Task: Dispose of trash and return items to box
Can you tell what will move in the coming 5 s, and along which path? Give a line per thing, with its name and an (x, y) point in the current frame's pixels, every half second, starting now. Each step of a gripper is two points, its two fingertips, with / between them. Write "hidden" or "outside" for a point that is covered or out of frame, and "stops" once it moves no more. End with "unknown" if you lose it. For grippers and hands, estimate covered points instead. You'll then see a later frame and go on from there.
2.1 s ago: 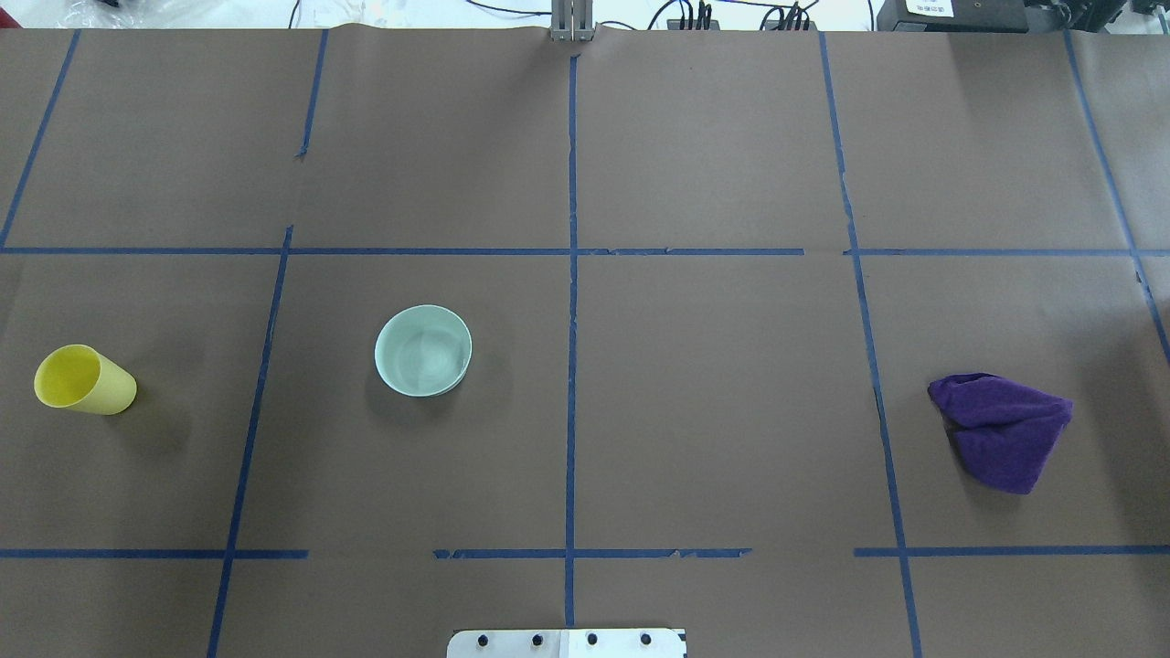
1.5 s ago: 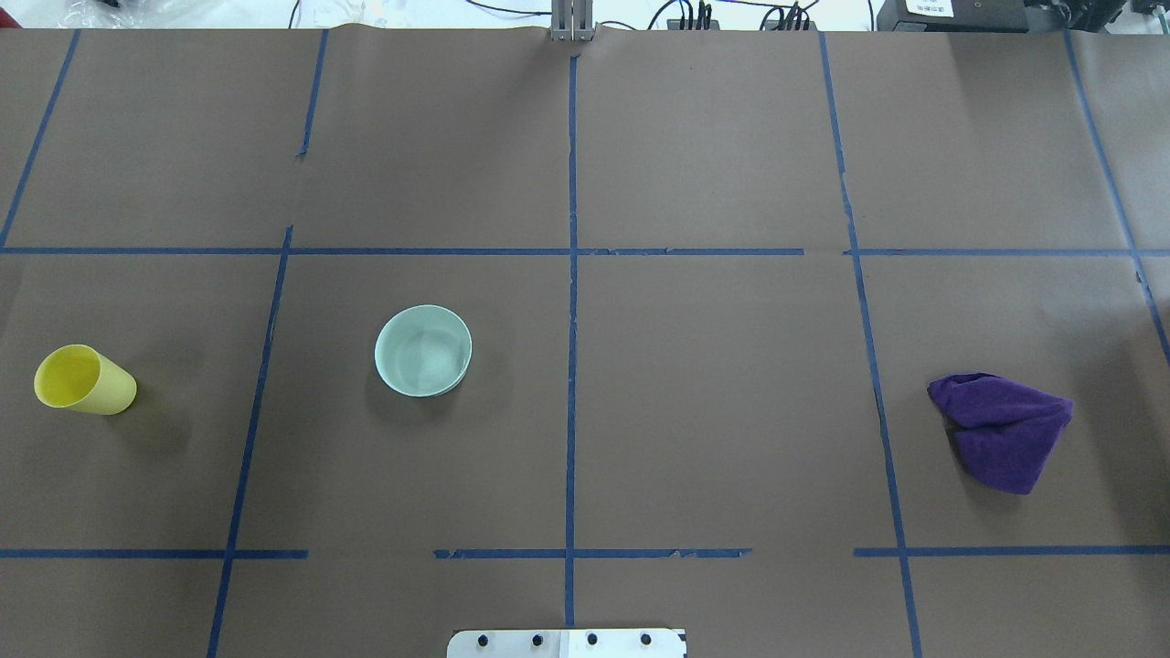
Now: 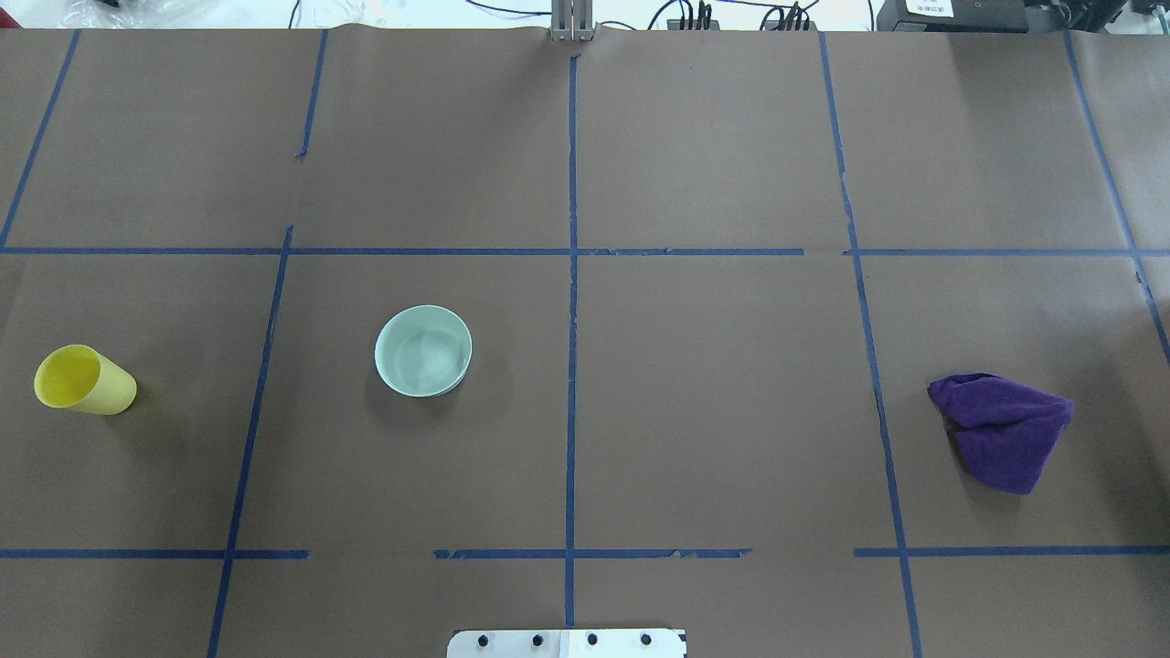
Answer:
yellow plastic cup: (84, 380) (84, 380) (84, 380) (88, 382) (33, 375) hidden hidden hidden hidden hidden hidden

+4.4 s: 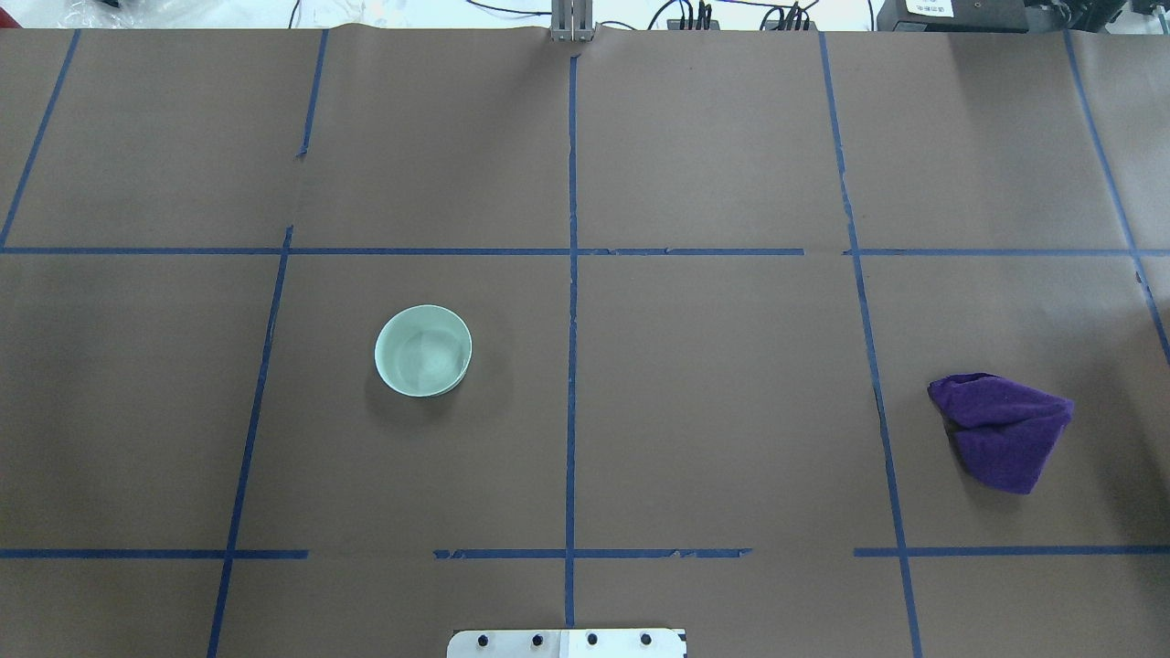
purple cloth: (1002, 428) (1002, 428) (1002, 428) (1002, 428) (1002, 428) (1001, 428) (1000, 428) (1028, 404) (1104, 322) hidden hidden
right gripper: outside outside outside outside (1060, 294)/(1058, 285) (1047, 350)/(1042, 339) (1033, 405)/(1027, 393) (1060, 408)/(1053, 397) outside outside outside

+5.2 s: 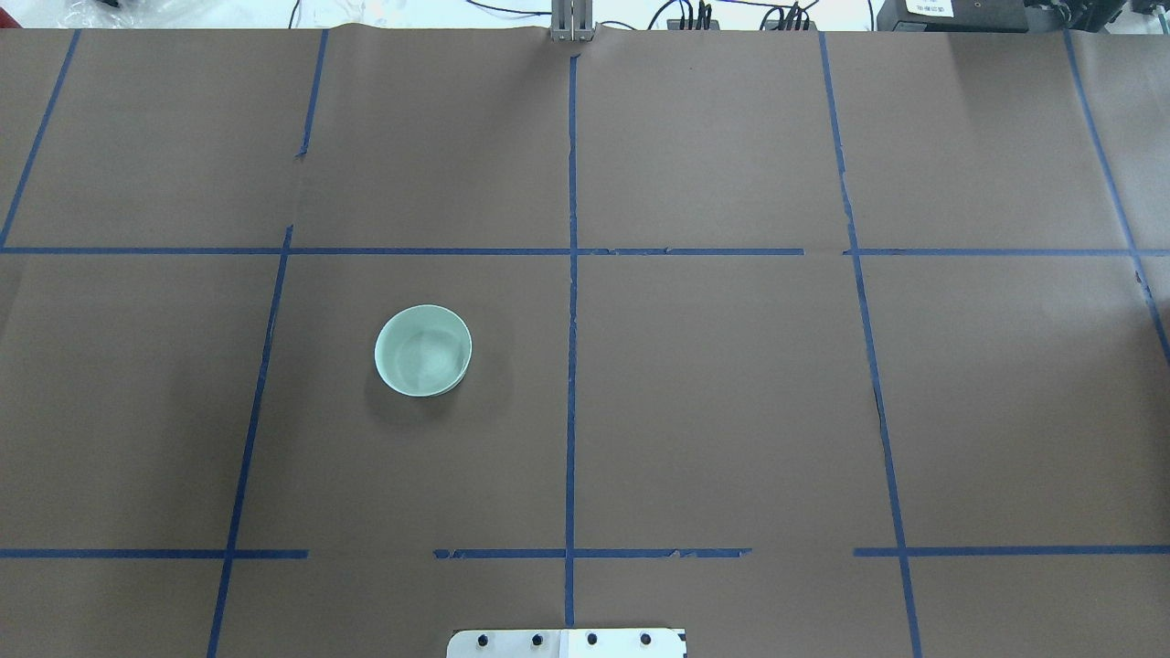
pale green bowl: (422, 351) (422, 351) (422, 351) (422, 351) (385, 312) (347, 273) (254, 214) (31, 115) hidden hidden hidden
left gripper: outside (132, 179)/(128, 186) (305, 251)/(301, 260) (390, 328)/(376, 337) (349, 297)/(335, 305) (306, 264)/(293, 272) (274, 239)/(261, 247) outside outside outside outside

